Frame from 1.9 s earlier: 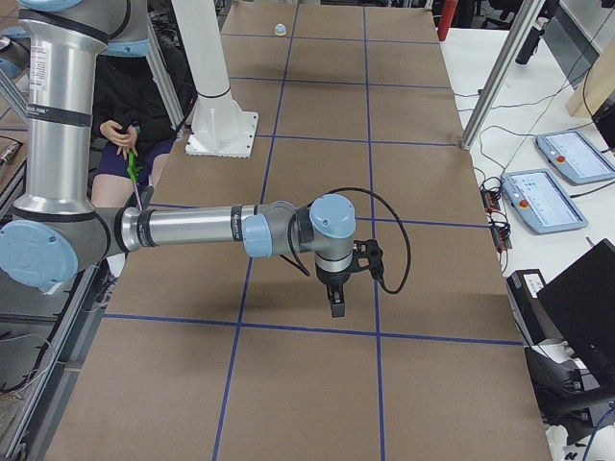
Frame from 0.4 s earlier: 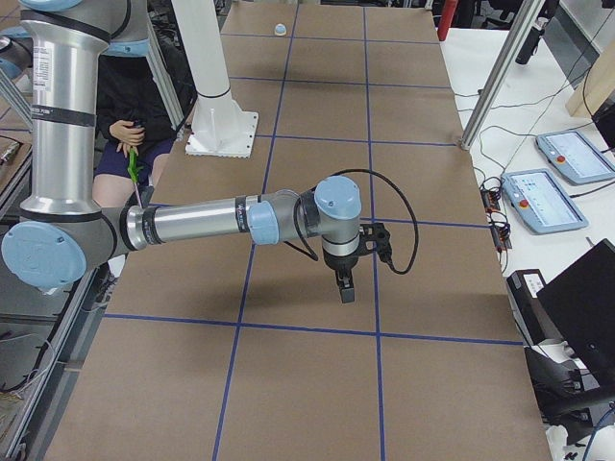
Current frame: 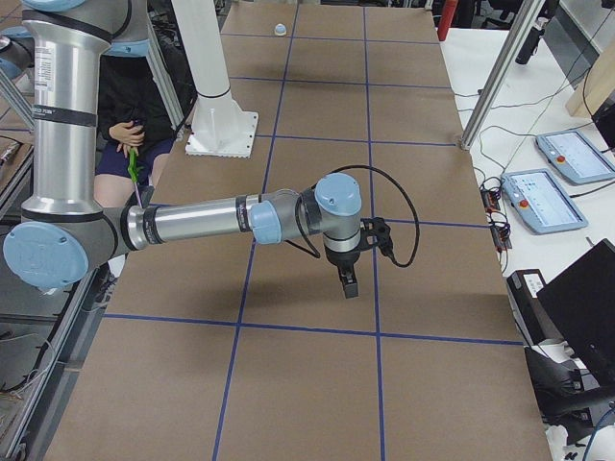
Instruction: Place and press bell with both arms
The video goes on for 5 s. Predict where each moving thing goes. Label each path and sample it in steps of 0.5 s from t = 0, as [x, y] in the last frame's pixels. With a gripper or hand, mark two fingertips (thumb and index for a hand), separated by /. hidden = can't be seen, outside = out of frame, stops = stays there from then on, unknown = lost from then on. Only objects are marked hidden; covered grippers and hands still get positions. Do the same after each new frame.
hand on the left: [133, 123]/[142, 128] [134, 123]/[143, 130] [135, 123]/[144, 131] [135, 119]/[142, 131] [122, 143]/[125, 150] [131, 168]/[131, 180] [132, 170]/[133, 183] stops
hand on the right: [120, 143]/[117, 152] [120, 143]/[117, 152] [120, 143]/[117, 152] [120, 143]/[118, 152] [124, 144]/[124, 155] [126, 149]/[128, 158] [126, 152]/[130, 160] stops
robot's left gripper: outside/[325, 5] [324, 10]/[319, 17] [305, 21]/[299, 28] [289, 25]/[283, 31] [282, 30]/[276, 35] [277, 33]/[272, 39] [276, 35]/[271, 41] [275, 38]/[270, 45] [272, 39]/[268, 46] [270, 37]/[265, 44] [267, 37]/[263, 42]
robot's right gripper: [341, 264]/[349, 294] [340, 259]/[350, 288] [340, 259]/[350, 288] [340, 258]/[351, 287] [341, 256]/[352, 284] stops

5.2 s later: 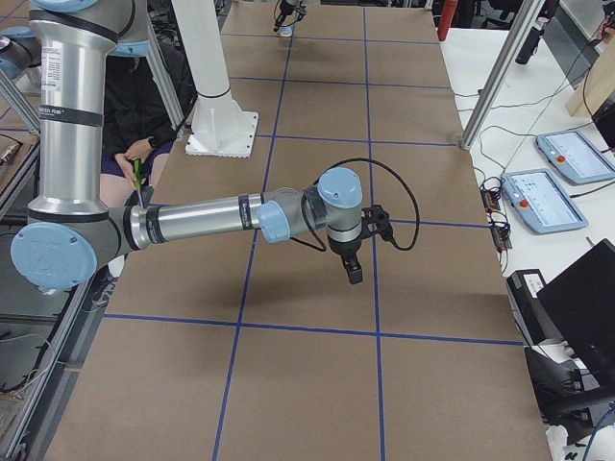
small blue and white bell: [285, 31] [286, 31] [286, 31] [286, 31] [286, 31] [286, 31] [286, 31] [287, 31] [288, 30] [290, 30] [309, 31]
robot's left gripper: [267, 38]/[264, 41] [270, 41]/[270, 41] [273, 37]/[269, 42] [274, 33]/[269, 41] [276, 36]/[270, 43] [277, 36]/[270, 43] [277, 37]/[270, 44] [277, 38]/[270, 44] [277, 39]/[271, 44] [280, 38]/[275, 43] [290, 39]/[285, 42]

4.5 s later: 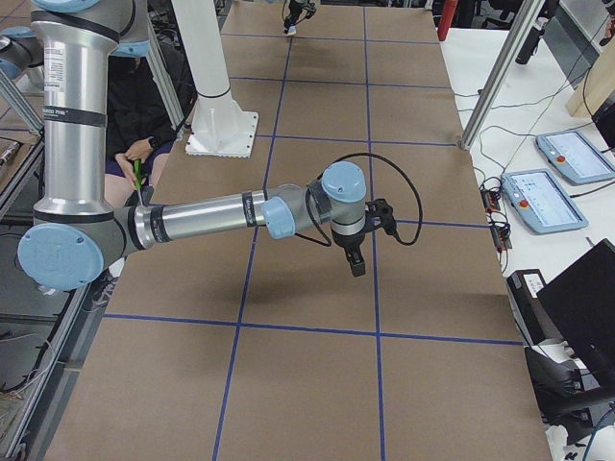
small blue and white bell: [290, 30] [310, 32] [330, 33] [346, 44] [352, 74] [358, 103] [360, 125] [355, 135] hidden hidden hidden
robot's left gripper: [281, 38]/[275, 43] [292, 39]/[287, 43] [317, 42]/[313, 47] [338, 50]/[335, 55] [347, 79]/[345, 87] [352, 114]/[352, 123] [345, 131]/[345, 141] [340, 140]/[341, 150] [346, 136]/[347, 149] [358, 113]/[360, 125] [357, 78]/[356, 89]
robot's right gripper: [346, 243]/[357, 272] [346, 244]/[357, 272] [346, 243]/[357, 272] [347, 243]/[357, 271] [347, 242]/[357, 271] [347, 242]/[357, 271] [346, 242]/[357, 270] [346, 242]/[357, 270] [348, 239]/[359, 268] [360, 217]/[370, 246] [366, 187]/[377, 212]

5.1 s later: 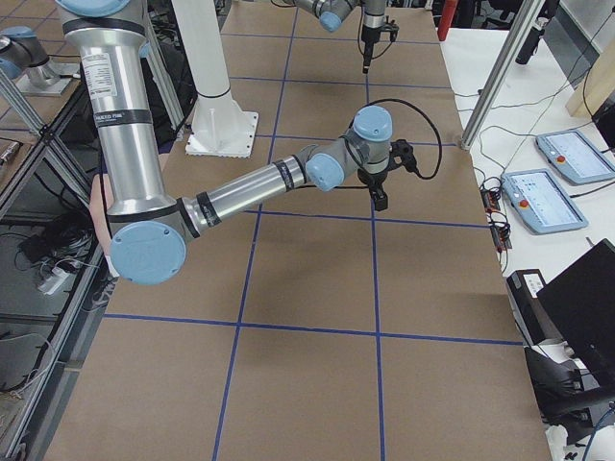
robot's left gripper: [356, 73]/[354, 83] [352, 36]/[347, 46] [347, 16]/[342, 25] [334, 4]/[329, 13] [325, 0]/[322, 7] stops
robot's right gripper: [367, 182]/[378, 207] [369, 145]/[377, 166] [363, 118]/[369, 135] [361, 100]/[365, 116] [359, 101]/[362, 114] [358, 121]/[359, 124] [357, 132]/[357, 132] stops

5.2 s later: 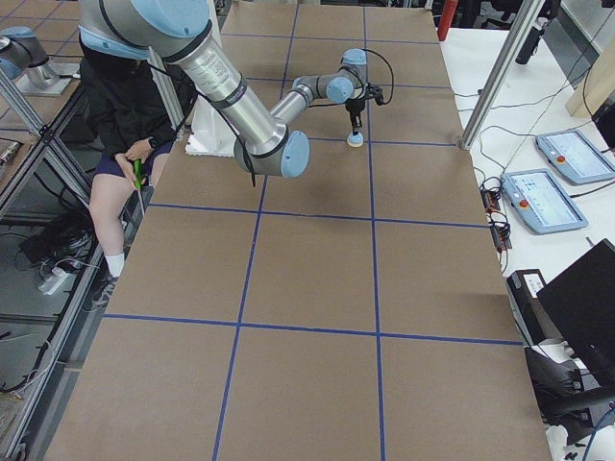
robot's right gripper: [355, 135]/[355, 135] [355, 135]/[355, 135] [356, 131]/[356, 131] [371, 123]/[373, 133] [397, 144]/[404, 162] [416, 198]/[429, 222] [400, 259]/[413, 290] [368, 279]/[378, 312] [360, 267]/[368, 299] stops

